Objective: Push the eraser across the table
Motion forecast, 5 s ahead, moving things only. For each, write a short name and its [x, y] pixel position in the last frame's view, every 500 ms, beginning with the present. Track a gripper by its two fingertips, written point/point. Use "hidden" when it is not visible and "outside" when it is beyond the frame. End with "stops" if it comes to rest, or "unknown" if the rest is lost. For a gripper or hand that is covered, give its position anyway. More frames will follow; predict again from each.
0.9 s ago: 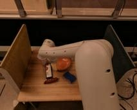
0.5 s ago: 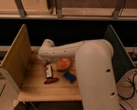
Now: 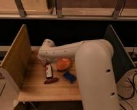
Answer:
black eraser with white label: [49, 71] [49, 71] [49, 71] [49, 71] [49, 71] [49, 71] [49, 71] [49, 71] [48, 71] [44, 70] [41, 69]
robot's right gripper: [55, 69]/[57, 56] [55, 69]/[57, 56] [55, 69]/[57, 56] [57, 67]/[58, 60] [56, 67]/[56, 66] [56, 68]/[56, 67] [55, 72]/[56, 72] [56, 74]/[56, 74] [52, 73]/[52, 72] [46, 70]/[46, 70] [44, 67]/[44, 66]

